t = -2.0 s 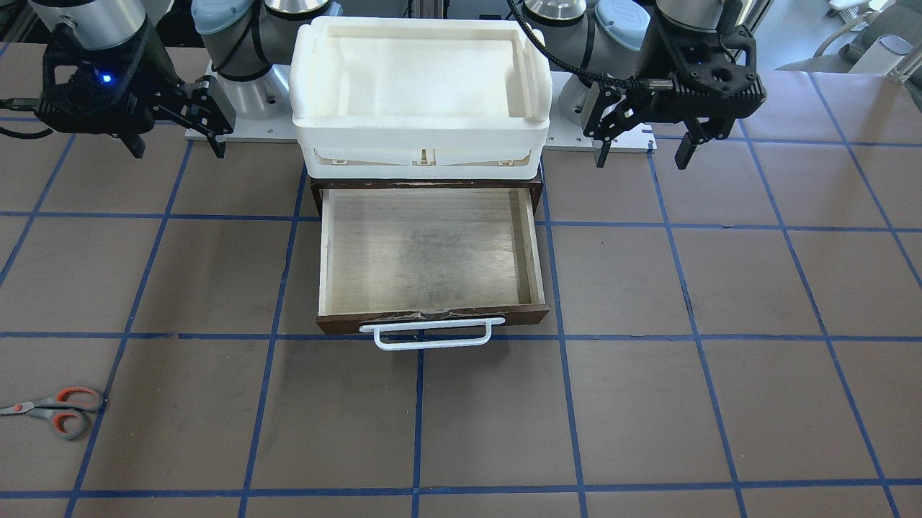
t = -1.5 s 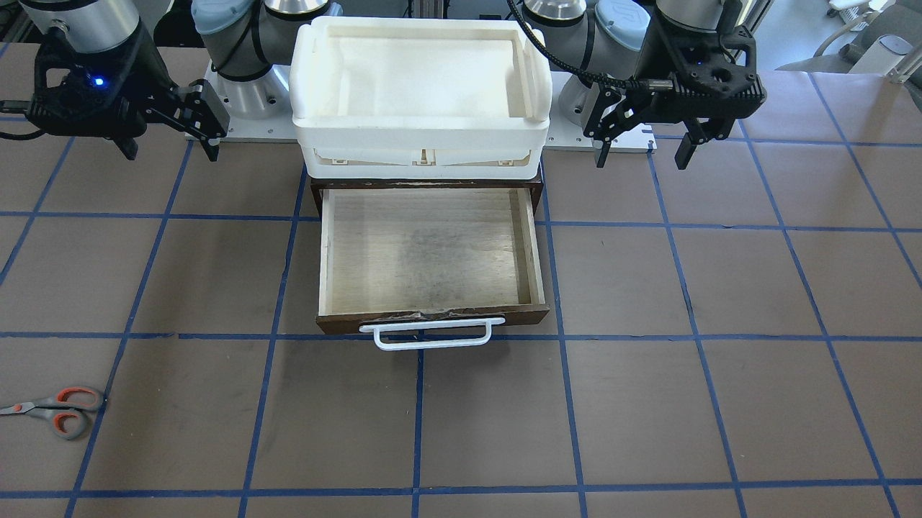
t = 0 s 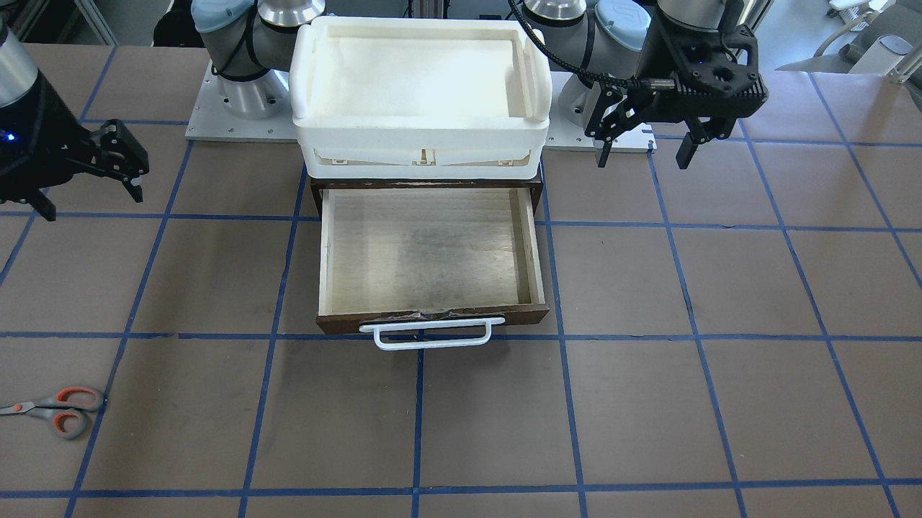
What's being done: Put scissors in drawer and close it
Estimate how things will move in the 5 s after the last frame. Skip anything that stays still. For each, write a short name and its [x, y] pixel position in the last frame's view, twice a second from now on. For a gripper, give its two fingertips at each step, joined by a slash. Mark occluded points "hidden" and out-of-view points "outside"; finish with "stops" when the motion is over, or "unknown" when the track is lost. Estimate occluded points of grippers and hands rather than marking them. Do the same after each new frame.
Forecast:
orange-handled scissors: [50, 411] [50, 411] [50, 411] [50, 411] [50, 411] [50, 411] [50, 411] [49, 411] [40, 407] [31, 403] [94, 373]
left gripper: [52, 220]/[140, 201] [4, 296]/[84, 255] [3, 340]/[56, 302] [7, 381]/[31, 347] [11, 422]/[5, 393] [21, 435]/[17, 405] [27, 435]/[26, 407] [30, 432]/[30, 407] [21, 424]/[21, 404] [13, 417]/[11, 401] [76, 386]/[75, 372]

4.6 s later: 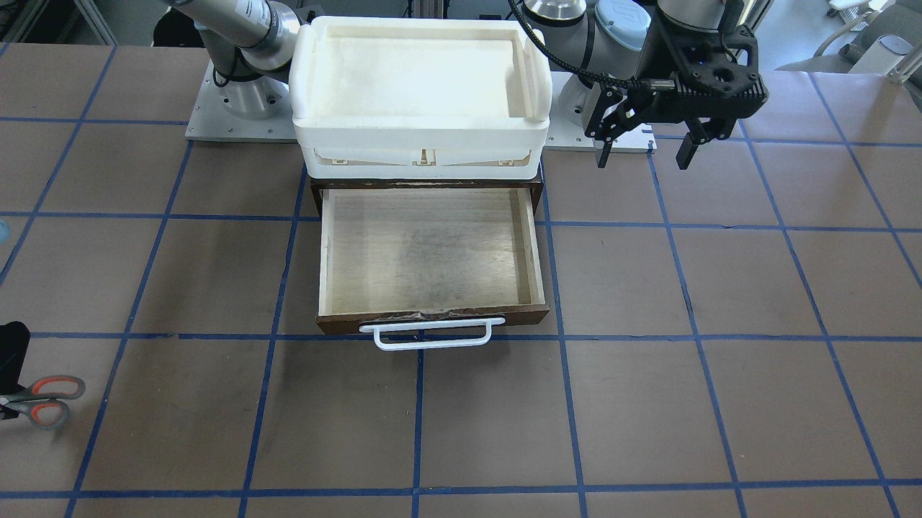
orange-handled scissors: [29, 401] [122, 361] [214, 321] [302, 287] [375, 266] [425, 256] [434, 265] stops
left gripper: [10, 414]/[9, 400] [103, 374]/[102, 361] [197, 334]/[196, 322] [287, 299]/[287, 288] [369, 278]/[369, 268] [426, 266]/[426, 256] [438, 269]/[438, 261] [364, 261]/[388, 251] [257, 248]/[313, 235] [150, 235]/[239, 219] [148, 222]/[236, 213]
right gripper: [601, 167]/[681, 168] [601, 167]/[682, 168] [602, 167]/[682, 168] [602, 167]/[683, 168] [603, 167]/[684, 168] [604, 167]/[684, 168] [604, 167]/[684, 168] [578, 188]/[657, 190] [541, 217]/[618, 220] [505, 247]/[580, 250] [449, 304]/[522, 305]

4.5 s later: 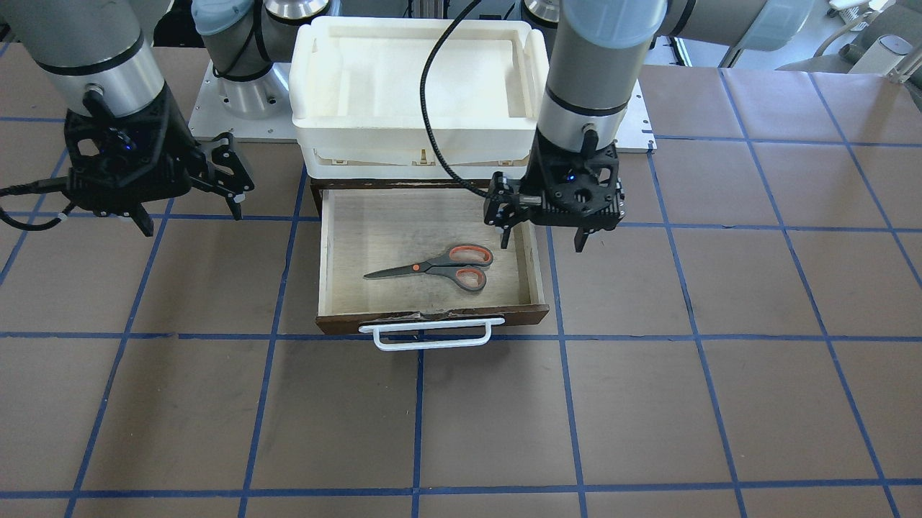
wooden drawer with white handle: [431, 260] [431, 260] [431, 260] [431, 260] [431, 260] [431, 260] [431, 260] [431, 257] [430, 251] [429, 244] [429, 234]
left gripper: [148, 235]/[238, 219] [148, 221]/[236, 213] [149, 211]/[235, 207] [150, 207]/[236, 202] [151, 203]/[236, 199] stops
right gripper: [504, 248]/[579, 250] [448, 305]/[521, 307] [412, 352]/[481, 352] [411, 379]/[471, 377] [414, 395]/[465, 393] [418, 397]/[463, 394] [418, 395]/[460, 392] [417, 389]/[457, 386] [415, 376]/[454, 374] [414, 363]/[452, 362] [414, 338]/[451, 337]

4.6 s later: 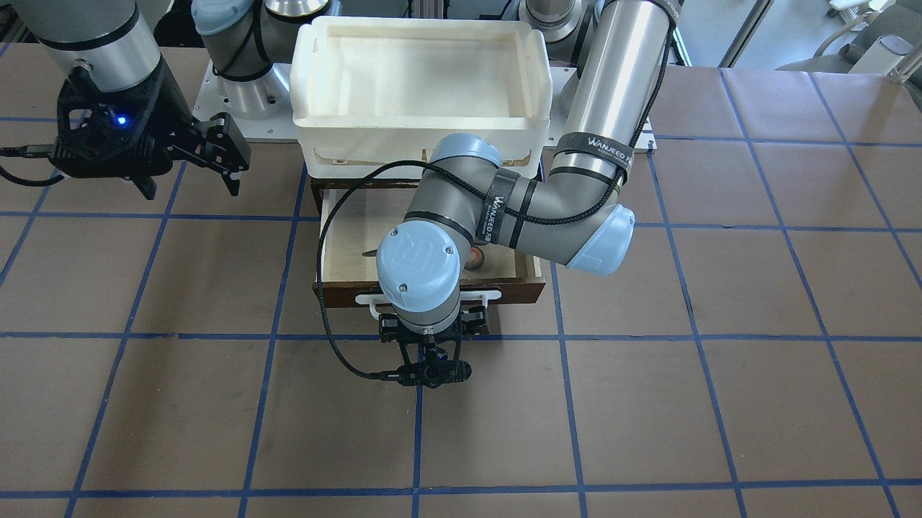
wooden drawer with white handle: [429, 242] [428, 231] [427, 220] [426, 211] stops
right gripper: [413, 360]/[451, 358] [414, 329]/[451, 328] [415, 299]/[451, 297] [415, 273]/[451, 272] [417, 263]/[453, 261] [426, 247]/[469, 246] [447, 221]/[512, 221] [478, 202]/[555, 201] [520, 190]/[598, 187] [561, 178]/[642, 174] [571, 173]/[652, 170]

